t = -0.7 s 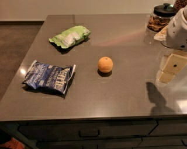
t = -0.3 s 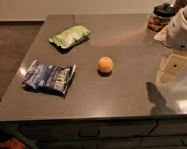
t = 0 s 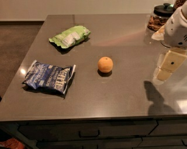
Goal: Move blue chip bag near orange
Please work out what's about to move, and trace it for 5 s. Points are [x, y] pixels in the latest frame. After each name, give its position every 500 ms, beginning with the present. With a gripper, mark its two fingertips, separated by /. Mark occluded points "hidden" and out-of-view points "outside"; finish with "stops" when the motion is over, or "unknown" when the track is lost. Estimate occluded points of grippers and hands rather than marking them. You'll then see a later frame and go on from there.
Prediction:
blue chip bag: [49, 77] [49, 77] [49, 77] [49, 77] [49, 77] [49, 77] [49, 77] [49, 77] [48, 78] [49, 79] [62, 75]
robot gripper: [157, 82]/[153, 37] [137, 77]/[136, 39] [117, 75]/[120, 40] [95, 76]/[103, 40] [75, 81]/[86, 44] [60, 87]/[73, 50] [57, 92]/[70, 55] [53, 97]/[66, 59] [55, 96]/[63, 68] [61, 90]/[65, 78] [74, 83]/[76, 77]

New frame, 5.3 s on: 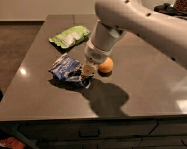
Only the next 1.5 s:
blue chip bag: [71, 72] [80, 73] [84, 74] [87, 76]
robot gripper: [84, 77]/[86, 73] [93, 77]/[94, 73] [97, 77]/[98, 73] [100, 78]/[102, 74]

